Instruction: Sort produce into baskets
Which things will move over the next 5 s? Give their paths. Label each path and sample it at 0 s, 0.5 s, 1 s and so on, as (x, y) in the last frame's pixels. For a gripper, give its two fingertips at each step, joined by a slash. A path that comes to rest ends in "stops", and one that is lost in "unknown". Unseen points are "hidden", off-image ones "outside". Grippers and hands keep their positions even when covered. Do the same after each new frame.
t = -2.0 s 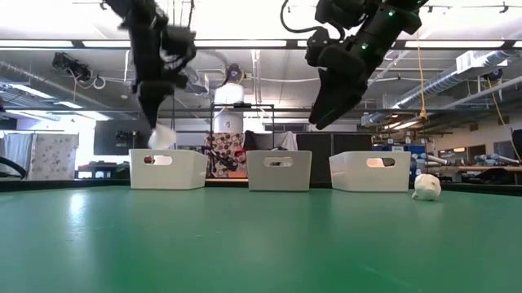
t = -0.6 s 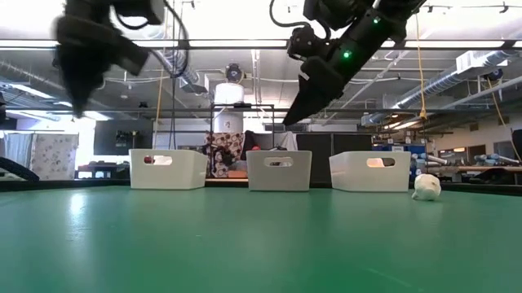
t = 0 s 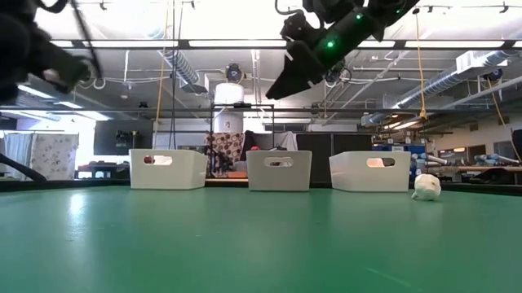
cream garlic bulb: hidden hidden hidden (97, 149) (153, 122) (170, 125) hidden hidden hidden hidden hidden
robot's left gripper: outside outside outside (61, 162)/(64, 163) (146, 127)/(151, 127) (165, 128)/(172, 129) (172, 149)/(184, 152) (147, 139)/(159, 141) (118, 118)/(126, 114) outside outside
robot's right gripper: (268, 96)/(275, 98) (259, 83)/(266, 89) (260, 84)/(266, 89) (265, 76)/(271, 82) (272, 79)/(280, 82) (280, 87)/(287, 89) (281, 88)/(287, 90) stops

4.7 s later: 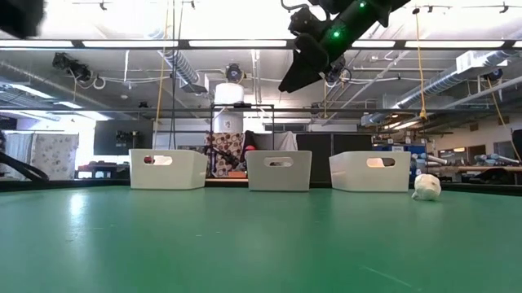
cream garlic bulb: hidden hidden hidden hidden (126, 151) (167, 132) (169, 141) (169, 141) hidden hidden hidden
robot's left gripper: outside outside outside (8, 175)/outside (137, 157)/(129, 162) (178, 127)/(179, 130) (173, 142)/(177, 145) (168, 142)/(178, 144) (197, 139)/(204, 136) (254, 98)/(257, 92) (287, 102)/(290, 94)
robot's right gripper: (280, 89)/(288, 92) (281, 90)/(288, 93) (281, 89)/(288, 93) (279, 87)/(286, 92) (324, 143)/(331, 138) (340, 153)/(349, 149) (347, 152)/(358, 149) (342, 125)/(361, 131) (430, 136)/(446, 134) outside outside

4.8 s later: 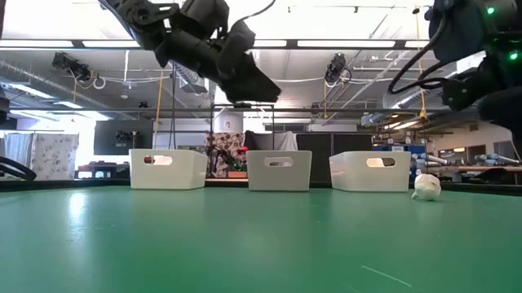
cream garlic bulb: hidden hidden hidden (495, 184) (495, 184) (502, 185) (417, 142) (352, 60) (332, 23) (325, 25) (267, 86)
robot's left gripper: (277, 100)/(280, 93) (288, 101)/(291, 94) (290, 98)/(293, 89) (289, 99)/(293, 90) (289, 118)/(293, 111) (290, 129)/(294, 123) (304, 107)/(304, 97) (319, 71)/(319, 61) (324, 44)/(324, 33) (325, 37)/(325, 33) (282, 111)/(283, 110)
robot's right gripper: outside outside (458, 175)/(458, 174) (447, 142)/(447, 137) (475, 177)/(477, 159) (508, 203)/(510, 187) (419, 159)/(424, 154) (334, 60)/(343, 65) (316, 7)/(323, 19) (311, 10)/(318, 24) (339, 71)/(355, 79)

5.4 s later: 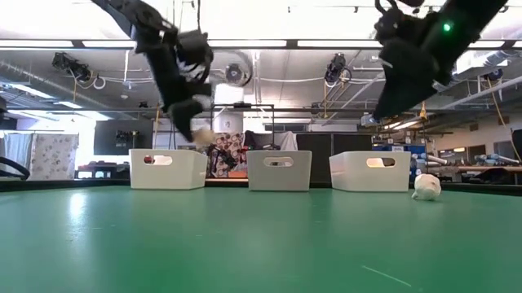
small white garlic bulb: (427, 187) (427, 187) (427, 187) (427, 187) (365, 142) (328, 91) (313, 56) (306, 46) (312, 73) (311, 73) (311, 65)
robot's left gripper: (192, 140)/(193, 141) (163, 151)/(167, 154) (180, 144)/(187, 148) (212, 133)/(218, 136) (248, 119)/(254, 116) (283, 85)/(281, 85) (299, 59)/(297, 59) (297, 82)/(295, 85) (301, 71)/(299, 72) (301, 67)/(300, 68) (299, 74)/(297, 76)
robot's right gripper: (375, 119)/(390, 118) (399, 142)/(410, 140) (416, 164)/(425, 161) (424, 186)/(431, 187) (379, 164)/(381, 167) (318, 64)/(315, 76) (312, 48)/(308, 60) (306, 36)/(302, 48) (309, 66)/(307, 76) (309, 62)/(307, 73) (310, 55)/(307, 66)

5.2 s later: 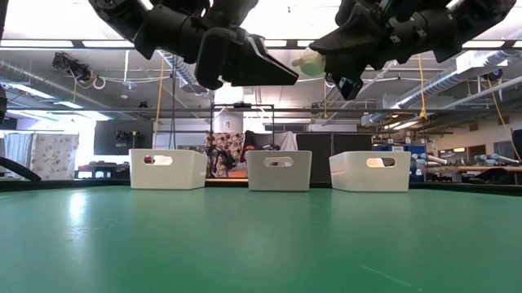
small white garlic bulb: (312, 62) (313, 67) (314, 70) (313, 67) (309, 75) (227, 124) hidden hidden hidden hidden hidden
robot's left gripper: (298, 78)/(296, 81) (301, 70)/(298, 72) (302, 64)/(301, 65) (302, 66)/(300, 67) (301, 69)/(300, 69) (217, 120)/(217, 120) (182, 141)/(184, 142) (188, 138)/(193, 141) (233, 100)/(235, 98) (173, 64)/(172, 56) outside
robot's right gripper: (311, 51)/(307, 63) (312, 54)/(308, 65) (312, 61)/(309, 71) (312, 55)/(309, 67) (312, 56)/(308, 67) (318, 116)/(329, 135) (323, 116)/(332, 137) (365, 141)/(373, 162) (520, 138)/(505, 154) (372, 50)/(362, 78) (342, 79)/(344, 96)

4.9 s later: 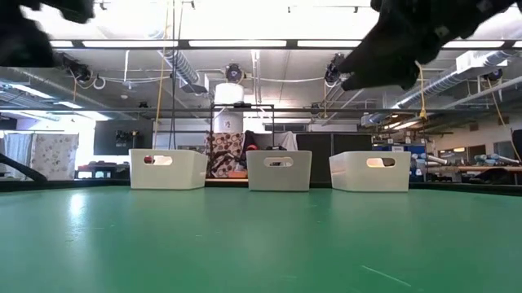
white garlic bulb: hidden hidden hidden hidden (23, 151) (127, 138) hidden hidden hidden hidden hidden
robot's left gripper: outside outside outside outside outside (143, 138)/(146, 139) (178, 130)/(184, 131) (182, 124)/(193, 126) (240, 82)/(245, 74) (256, 68)/(254, 55) (276, 90)/(278, 80)
robot's right gripper: (340, 71)/(343, 88) (347, 106)/(350, 120) (345, 112)/(347, 125) (347, 113)/(347, 126) (345, 104)/(344, 121) (345, 101)/(343, 118) (344, 100)/(343, 118) (355, 97)/(357, 116) outside/(491, 143) outside outside

